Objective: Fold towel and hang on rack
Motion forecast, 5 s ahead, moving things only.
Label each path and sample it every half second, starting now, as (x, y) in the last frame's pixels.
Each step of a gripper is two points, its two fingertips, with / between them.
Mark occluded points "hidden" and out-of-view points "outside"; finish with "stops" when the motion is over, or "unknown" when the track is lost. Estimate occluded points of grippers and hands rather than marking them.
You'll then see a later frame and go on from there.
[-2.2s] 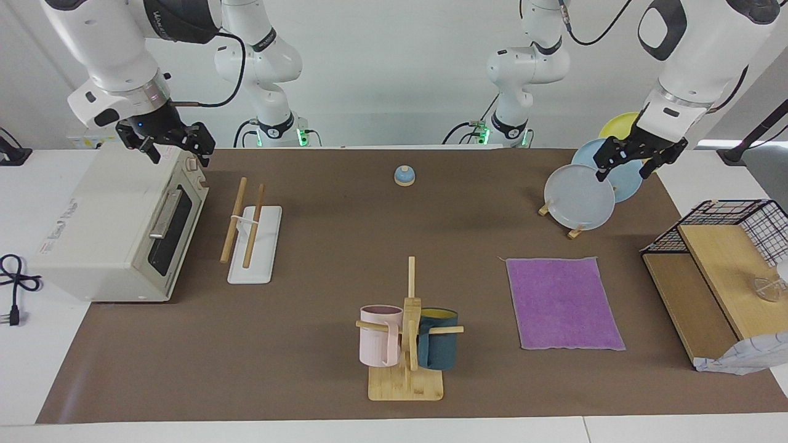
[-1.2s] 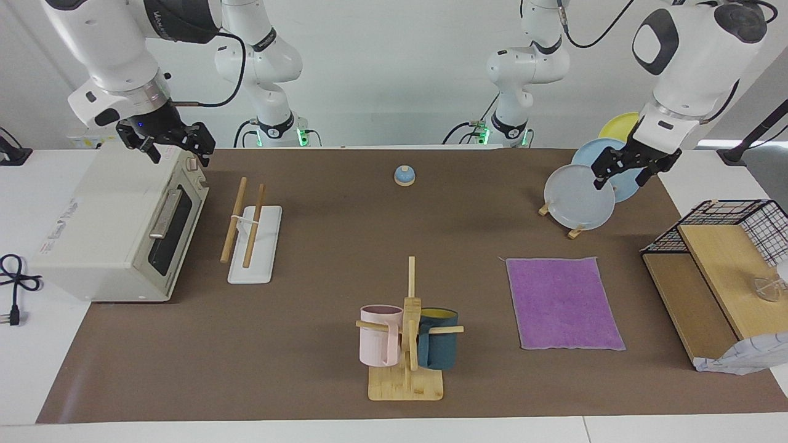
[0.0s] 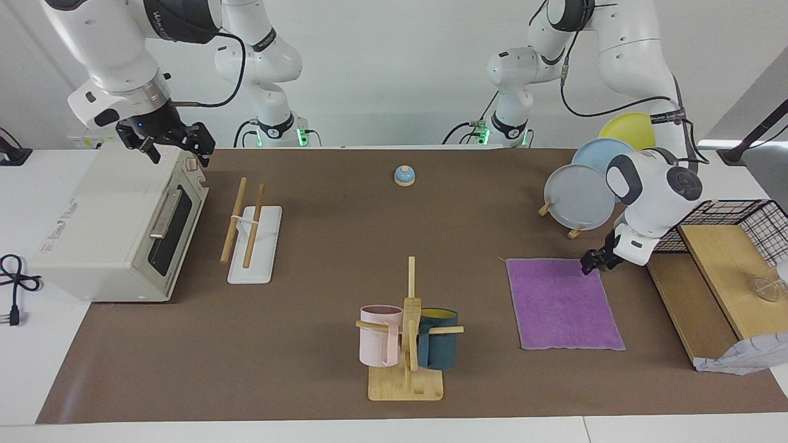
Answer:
purple and grey towel: (564, 303) (564, 303) (564, 303) (564, 302) (558, 301) (522, 292) stops
robot's left gripper: (586, 273)/(609, 267) (587, 271)/(603, 267) (593, 270)/(595, 269) (596, 270)/(596, 270) (580, 257)/(581, 257) (495, 245)/(496, 245) (487, 248)/(499, 249) (498, 252)/(533, 257) (505, 265)/(537, 272) (512, 270)/(530, 273) (518, 269)/(519, 269)

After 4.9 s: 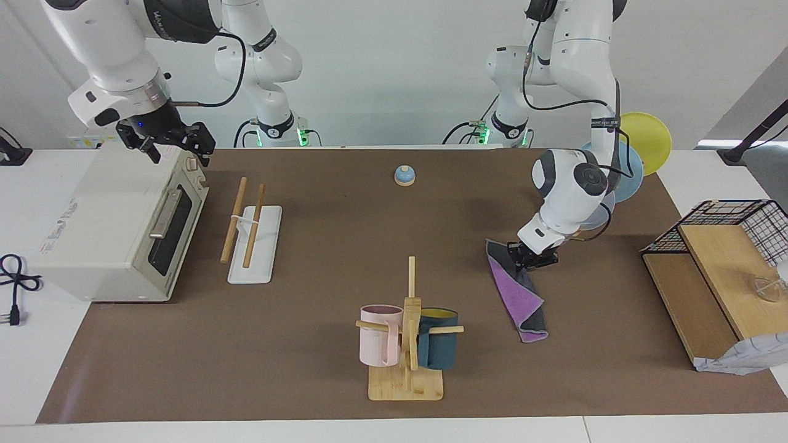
purple and grey towel: (517, 288) (519, 282) (523, 226) (508, 205) (493, 198) (473, 188) (448, 179) (427, 179) (397, 173) (379, 167) (378, 166)
robot's left gripper: (519, 271)/(520, 271) (522, 256)/(523, 256) (531, 216)/(532, 215) (517, 197)/(518, 196) (504, 192)/(504, 191) (482, 170)/(481, 168) (459, 170)/(458, 169) (433, 167)/(432, 165) (407, 161)/(406, 160) (389, 155)/(389, 154) (386, 154)/(386, 153)
robot's right gripper: (159, 160)/(204, 163) (159, 160)/(204, 163) (159, 160)/(204, 163) (159, 160)/(204, 163) (159, 160)/(204, 163) (163, 156)/(208, 159) (215, 161)/(252, 165) (270, 152)/(282, 172) (315, 146)/(319, 172) (351, 148)/(354, 172) (369, 150)/(374, 174)

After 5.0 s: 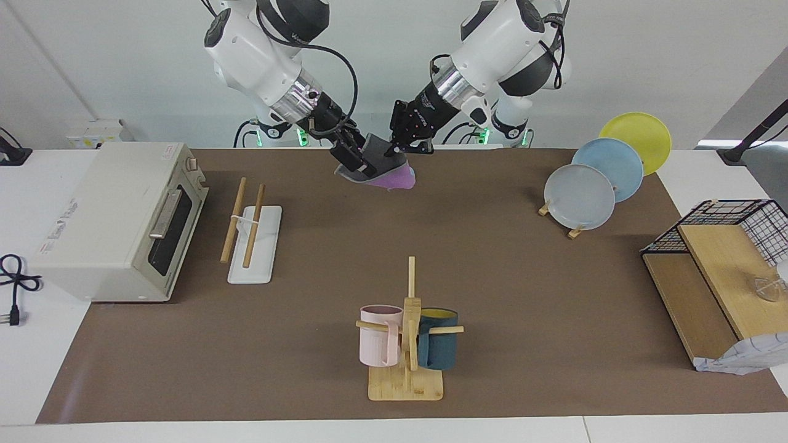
purple and grey towel: (378, 166) (377, 166) (376, 165) (369, 196) (323, 194) (277, 203) (253, 208) (239, 211) (240, 214) (255, 220) (255, 220)
robot's left gripper: (387, 154)/(386, 153) (386, 154)/(385, 153) (384, 152)/(382, 149) (394, 164)/(384, 138) (433, 181)/(424, 150) (480, 197)/(479, 171) (521, 204)/(535, 189) (540, 199)/(571, 193) (552, 190)/(591, 188) (551, 175)/(591, 176) (554, 178)/(595, 178)
robot's right gripper: (368, 150)/(373, 174) (372, 161)/(374, 173) (372, 167)/(372, 168) (373, 166)/(373, 167) (321, 178)/(322, 178) (262, 190)/(263, 190) (237, 197)/(237, 197) (210, 200)/(211, 200) (207, 199)/(219, 200) (189, 192)/(221, 193) (158, 161)/(199, 162)

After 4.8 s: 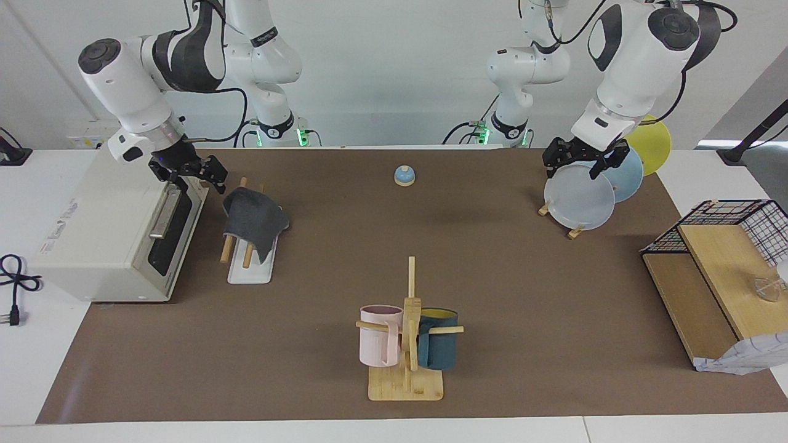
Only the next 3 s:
robot's left gripper: (553, 177)/(593, 178) (557, 179)/(597, 179) (567, 181)/(606, 180) (580, 182)/(618, 180) stops
robot's right gripper: (172, 175)/(210, 176) (170, 160)/(214, 159) (181, 159)/(224, 158) (172, 160)/(216, 161) stops

